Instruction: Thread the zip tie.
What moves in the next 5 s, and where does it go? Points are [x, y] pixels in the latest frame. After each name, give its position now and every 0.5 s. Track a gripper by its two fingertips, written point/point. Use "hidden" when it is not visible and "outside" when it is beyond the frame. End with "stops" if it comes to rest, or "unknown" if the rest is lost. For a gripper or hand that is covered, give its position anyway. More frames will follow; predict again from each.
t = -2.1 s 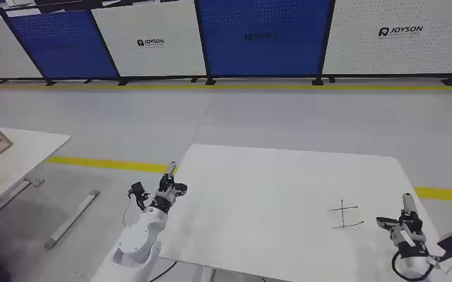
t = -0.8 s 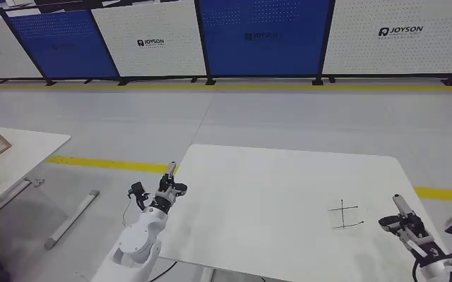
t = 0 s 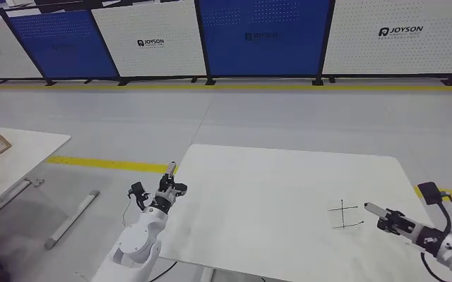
robot's right gripper: [366, 205]/[379, 218] [369, 205]/[382, 215] [343, 207]/[363, 217] [348, 206]/[367, 217] [347, 206]/[373, 220] [348, 207]/[373, 223] [345, 211]/[372, 229] [347, 205]/[372, 224] [350, 205]/[374, 225] [354, 215]/[368, 227] [354, 216]/[368, 227]

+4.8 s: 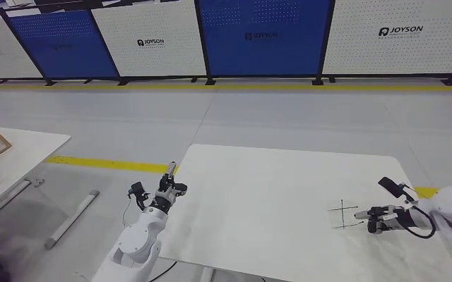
black zip tie: [349, 226] [349, 226] [349, 226] [347, 224] [350, 221] [355, 219] [351, 217] [334, 206] [327, 202] [321, 188] [304, 189]
robot's right gripper: [354, 215]/[369, 227] [355, 218]/[366, 226] [356, 219]/[364, 225] [358, 220]/[363, 224] [362, 221]/[363, 221] [369, 218]/[369, 218] [369, 218]/[369, 218] [357, 201]/[357, 201] [342, 199]/[342, 199] [336, 187]/[336, 187] [318, 186]/[318, 186]

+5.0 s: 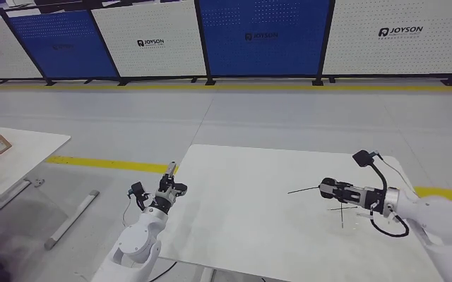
black zip tie: [304, 189] [300, 188] [293, 187] [293, 187] [291, 188] [288, 189] [281, 189] [275, 193] stops
robot's left gripper: [181, 185]/[173, 161] [181, 185]/[173, 161] [181, 185]/[173, 161] [191, 190]/[185, 164] [215, 205]/[219, 176] [230, 224]/[230, 191] [239, 226]/[236, 190] [254, 221]/[243, 179] [257, 219]/[245, 177] [263, 216]/[249, 174] [271, 216]/[255, 175]
robot's right gripper: [318, 186]/[318, 186] [313, 185]/[314, 185] [305, 184]/[305, 184] [305, 184]/[305, 184] [305, 184]/[305, 184] [293, 188]/[293, 187] [289, 188]/[289, 187] [278, 192]/[278, 191] stops

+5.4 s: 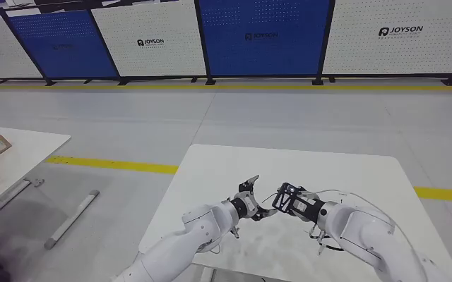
black zip tie: [273, 195] [273, 195] [270, 195] [263, 190] [257, 187] [256, 187] [256, 190] [259, 193] [261, 193] [263, 194] [266, 197]
robot's left gripper: [275, 213]/[256, 173] [275, 201]/[267, 185] [273, 195]/[273, 194] [263, 185]/[262, 184] [256, 183]/[256, 183] [254, 180]/[254, 180] [254, 185]/[254, 184] [259, 189]/[259, 189] [260, 187]/[260, 187] [262, 189]/[262, 189] [265, 192]/[266, 192]
robot's right gripper: [278, 192]/[278, 192] [278, 192]/[278, 192] [278, 193]/[278, 193] [287, 207]/[309, 181] [281, 217]/[303, 191] [286, 210]/[299, 199] [294, 200]/[295, 207] [293, 200]/[294, 207] [282, 198]/[285, 209] [284, 198]/[280, 212] [281, 197]/[278, 212]

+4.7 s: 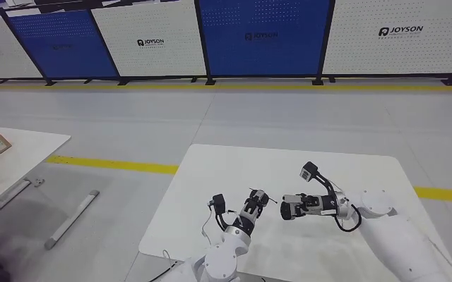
black zip tie: [263, 195] [266, 197] [266, 198] [266, 200] stops
robot's left gripper: [262, 189]/[262, 189] [266, 192]/[266, 192] [265, 192]/[265, 192] [264, 193]/[265, 190] [260, 206]/[264, 183] [259, 209]/[269, 192] [264, 214]/[274, 198] [264, 208]/[271, 193] [270, 207]/[275, 195] [271, 202]/[272, 196] [271, 203]/[273, 198]
robot's right gripper: [284, 198]/[280, 212] [280, 196]/[278, 211] [274, 203]/[274, 205] [275, 206]/[275, 206] [275, 205]/[275, 206] [277, 209]/[277, 209] stops

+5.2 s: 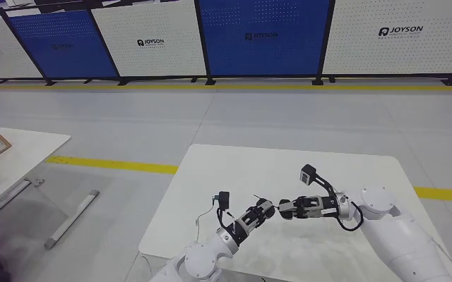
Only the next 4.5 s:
black zip tie: [267, 202] [268, 203] [267, 204] [262, 199] [257, 194] [254, 186] [252, 182] [252, 190] [248, 200] [247, 202]
robot's left gripper: [272, 201]/[272, 200] [273, 203]/[273, 203] [270, 203]/[270, 202] [267, 199]/[267, 199] [259, 190]/[259, 190] [255, 177]/[255, 177] [255, 177]/[255, 177] [254, 192]/[254, 192] [252, 192]/[253, 192] [248, 203]/[249, 203]
robot's right gripper: [277, 209]/[277, 209] [277, 209]/[277, 209] [296, 197]/[291, 214] [304, 196]/[296, 214] stops

